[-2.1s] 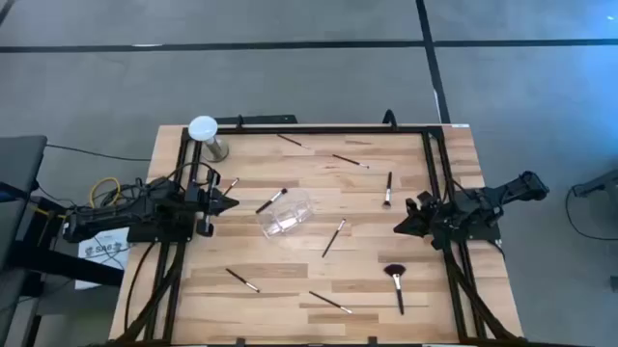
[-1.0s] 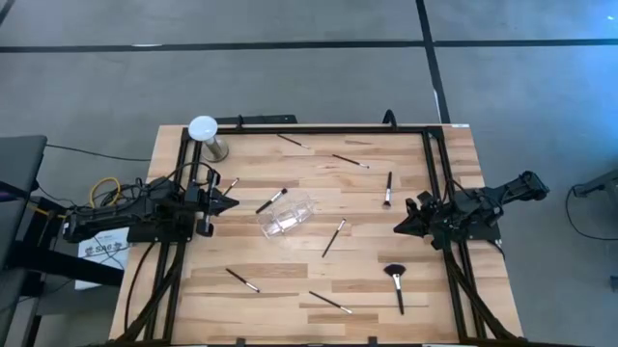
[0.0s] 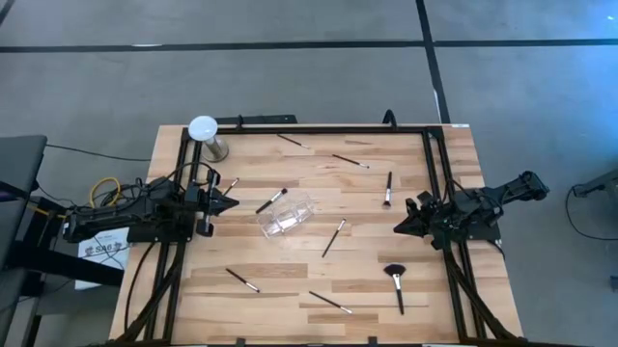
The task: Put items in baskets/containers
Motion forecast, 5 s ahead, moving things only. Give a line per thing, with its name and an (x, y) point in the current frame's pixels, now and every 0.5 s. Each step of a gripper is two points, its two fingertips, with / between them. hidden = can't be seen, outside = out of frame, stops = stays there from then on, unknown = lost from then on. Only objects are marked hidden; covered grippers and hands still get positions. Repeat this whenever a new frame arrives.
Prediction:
robot's left gripper: (239, 203)/(239, 204) (239, 203)/(239, 204) (239, 203)/(239, 204) (239, 203)/(239, 204) (239, 203)/(239, 204) (239, 203)/(239, 203) (236, 201)/(236, 201) (227, 195)/(226, 195) (242, 182)/(241, 182) (271, 188)/(271, 189) (266, 180)/(269, 188)
robot's right gripper: (394, 231)/(394, 231) (394, 231)/(394, 231) (394, 231)/(394, 231) (394, 231)/(394, 231) (394, 231)/(394, 231) (397, 236)/(397, 236) (393, 227)/(393, 227) (398, 197)/(398, 197) (409, 186)/(409, 186) (391, 180)/(391, 179) (373, 187)/(376, 182)

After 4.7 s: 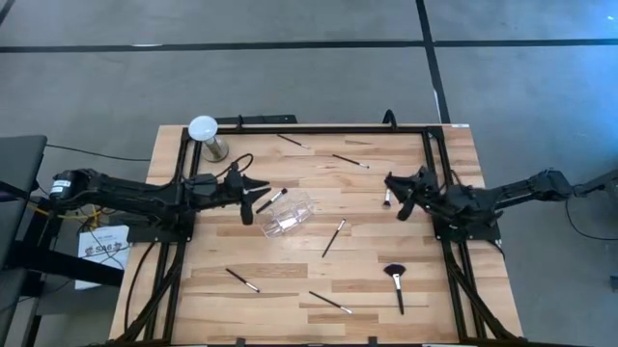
robot's left gripper: (270, 182)/(271, 188) (264, 181)/(267, 188) (255, 179)/(260, 186) (250, 176)/(256, 182) (249, 176)/(255, 182) (249, 177)/(254, 183) (238, 170)/(244, 175) (226, 178)/(233, 183) (226, 184)/(232, 189) stops
robot's right gripper: (383, 181)/(385, 178) (366, 190)/(369, 184) (352, 192)/(356, 187) (363, 189)/(368, 186) (366, 190)/(372, 187) (370, 194)/(375, 191) (371, 184)/(376, 181) (361, 174)/(366, 171) (358, 175)/(362, 171) (358, 179)/(362, 176) (356, 185)/(360, 181)

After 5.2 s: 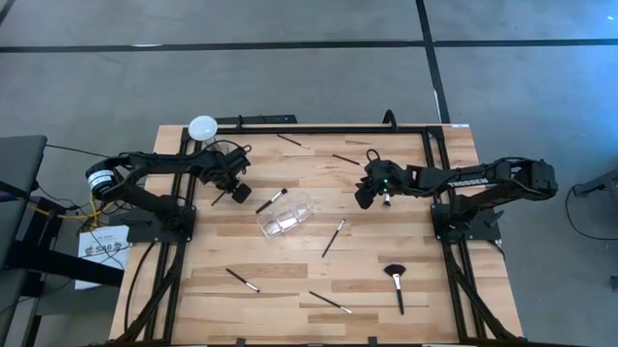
thin black makeup brush with pale tip: (225, 191) (234, 188) (250, 181) (261, 191) (267, 206) (269, 212) stops
robot's left gripper: (229, 186)/(230, 187) (239, 181)/(239, 181) (251, 175)/(251, 175) (261, 189)/(261, 189) (269, 205)/(270, 205) (272, 208)/(272, 208) (272, 209)/(273, 209) (271, 205)/(274, 210) (273, 225)/(274, 233) (263, 266)/(261, 274) (243, 279)/(241, 287)

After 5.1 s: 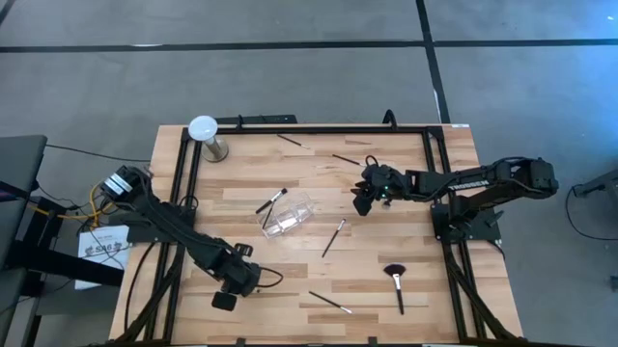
thin black makeup brush with dark tip: hidden hidden hidden (282, 254) (287, 226) (288, 198) (284, 192) (282, 198) (278, 208) (271, 212) (268, 217)
robot's left gripper: (243, 279)/(241, 287) (246, 275)/(244, 282) (246, 278)/(246, 279) (275, 266)/(275, 268) (295, 222)/(295, 223) (288, 189)/(289, 189) (286, 192)/(287, 193) (286, 196)/(287, 197) (277, 209)/(277, 209) (273, 210)/(274, 212) (266, 212)/(269, 215)

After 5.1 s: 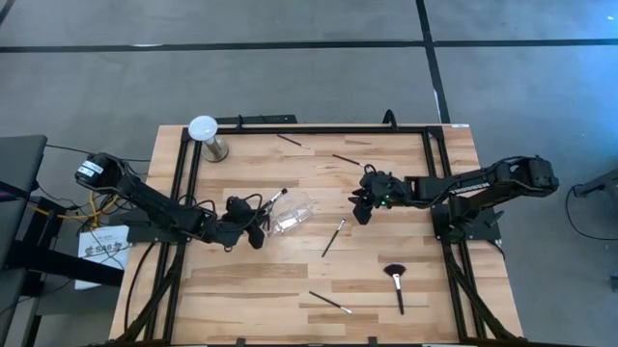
robot's left gripper: (267, 212)/(269, 216) (267, 211)/(270, 215) (265, 203)/(268, 208) (256, 186)/(259, 190) (265, 197)/(267, 200) (271, 187)/(273, 191) (272, 191)/(274, 196) (272, 188)/(274, 195) (274, 191)/(276, 198) (262, 177)/(265, 184) (264, 197)/(266, 204)
robot's right gripper: (348, 199)/(351, 194) (348, 199)/(351, 194) (348, 199)/(351, 194) (348, 199)/(351, 194) (343, 183)/(347, 177) (340, 162)/(343, 156) (337, 156)/(340, 150) (338, 138)/(342, 131) stops

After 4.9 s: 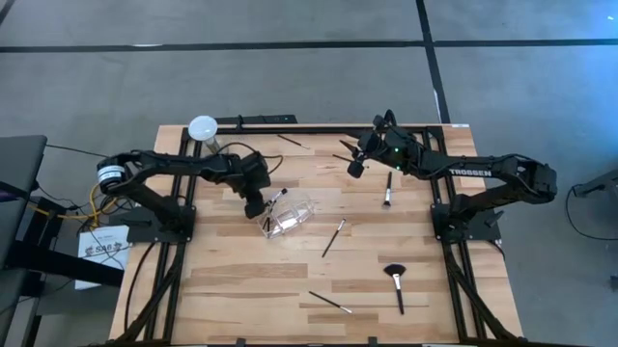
thick black and silver makeup brush: (271, 200) (271, 199) (271, 199) (270, 190) (272, 173) (289, 158) (302, 165) (304, 167) stops
robot's left gripper: (262, 197)/(264, 204) (264, 198)/(265, 205) (262, 195)/(264, 200) (259, 196)/(260, 198) (260, 175)/(260, 176) (286, 169)/(286, 171) (298, 176)/(298, 178) (298, 175)/(298, 177) (298, 174)/(298, 176) (290, 155)/(292, 161) (282, 150)/(284, 156)
robot's right gripper: (340, 140)/(343, 133) (340, 141)/(344, 134) (340, 140)/(344, 134) (340, 140)/(344, 134) (339, 139)/(343, 133) (316, 161)/(316, 152) (305, 173)/(304, 156) (305, 167)/(305, 159) (305, 162)/(305, 161) (304, 160)/(304, 159) (300, 171)/(300, 170)

